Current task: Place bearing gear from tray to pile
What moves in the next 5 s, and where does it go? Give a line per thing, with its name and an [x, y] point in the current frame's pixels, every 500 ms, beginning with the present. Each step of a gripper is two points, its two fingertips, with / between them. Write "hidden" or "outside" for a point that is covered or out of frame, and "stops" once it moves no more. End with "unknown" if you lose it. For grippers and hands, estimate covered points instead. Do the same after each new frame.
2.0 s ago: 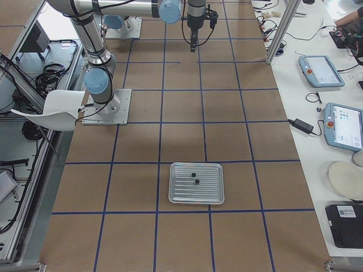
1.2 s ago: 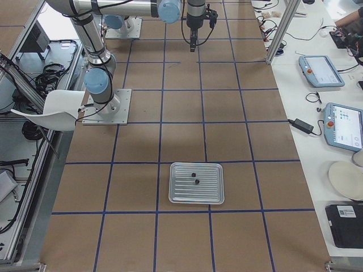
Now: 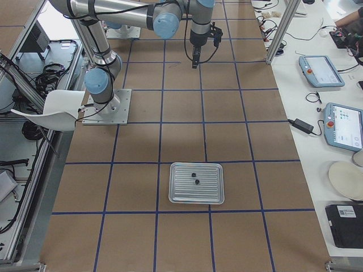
small black bearing gear: [193, 175] [193, 175] [193, 175] [193, 175] [193, 175] [193, 175] [193, 175] [193, 175] [194, 174] [194, 173] [201, 154]
robot's right gripper: [196, 59]/[195, 72] [199, 87]/[202, 101] [198, 124]/[204, 139] [195, 147]/[205, 162] [194, 159]/[203, 172] [190, 168]/[197, 178] [189, 173]/[193, 179] [189, 173]/[193, 179] [189, 173]/[193, 179] [191, 174]/[193, 177] [200, 160]/[202, 163]

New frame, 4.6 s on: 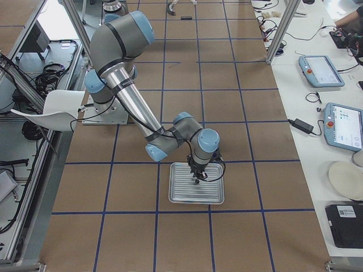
small black bearing gear: [195, 173] [204, 146] [212, 118] [206, 87] [200, 61] [191, 59] [184, 58] [184, 58] [184, 58] hidden hidden
robot's left gripper: outside outside outside outside outside outside outside outside outside [195, 12]/[196, 20] [191, 34]/[192, 42]
robot's right gripper: [193, 173]/[195, 176] [204, 150]/[206, 154] [212, 110]/[213, 113] [210, 76]/[211, 79] [198, 58]/[198, 61] [188, 56]/[188, 58] [183, 54]/[183, 57] [186, 50]/[186, 58] [202, 56]/[202, 67] [209, 78]/[209, 90] [205, 109]/[207, 123]

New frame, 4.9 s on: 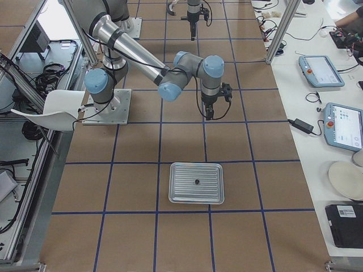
small black bearing gear: hidden hidden [184, 58] [184, 58] [184, 58] [184, 58] [187, 45] [191, 28] [194, 12] hidden hidden
small black bearing gear: [197, 182] [197, 182] [197, 182] [197, 182] [197, 182] [197, 182] [202, 166] [208, 147] [215, 127] [211, 104] [204, 80]
robot's left gripper: [192, 31]/[193, 39] [190, 44]/[191, 52] [188, 50]/[189, 59] [186, 52]/[186, 60] [185, 55]/[185, 61] [185, 57]/[185, 59] [188, 50]/[188, 52] [195, 29]/[196, 31] [196, 11]/[196, 13] [189, 2]/[189, 4] [188, 3]/[188, 5]
robot's right gripper: [206, 104]/[208, 118] [197, 129]/[201, 145] [198, 152]/[202, 169] [199, 167]/[205, 184] [198, 171]/[202, 186] [197, 174]/[200, 186] [195, 180]/[196, 184] [199, 170]/[201, 174] [213, 130]/[215, 134] [215, 92]/[216, 95] [208, 65]/[208, 68]

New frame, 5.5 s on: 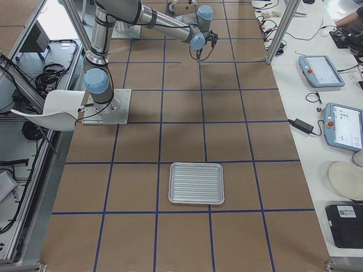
small black bearing gear: [198, 58] [193, 58] [188, 59] [187, 59] [187, 59] [187, 59] [187, 59] [187, 59] [187, 59] hidden hidden
robot's left gripper: outside/[189, 4] outside outside/[194, 4] [194, 7]/[196, 13] [195, 18]/[198, 25] [195, 39]/[198, 46] [190, 53]/[193, 61] [188, 56]/[190, 63] [189, 59]/[189, 61] [196, 45]/[196, 47] [200, 21]/[200, 23]
robot's right gripper: [199, 56]/[198, 58] [189, 56]/[189, 59] [192, 53]/[190, 60] [204, 55]/[203, 65] [200, 56]/[201, 67] [194, 48]/[195, 59] stops

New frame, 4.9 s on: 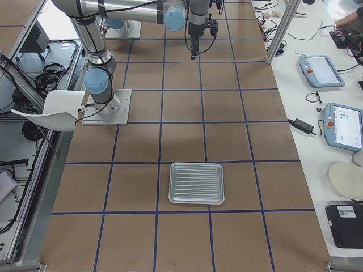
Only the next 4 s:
robot's left gripper: [200, 24]/[200, 26] [196, 10]/[196, 12] [192, 6]/[192, 8] [190, 8]/[190, 10] outside/[191, 6] outside outside outside outside
robot's right gripper: [192, 48]/[193, 59] [192, 49]/[193, 60] [193, 48]/[193, 59] [195, 47]/[196, 58] [197, 44]/[197, 55] [198, 42]/[199, 53] [194, 41]/[194, 52] stops

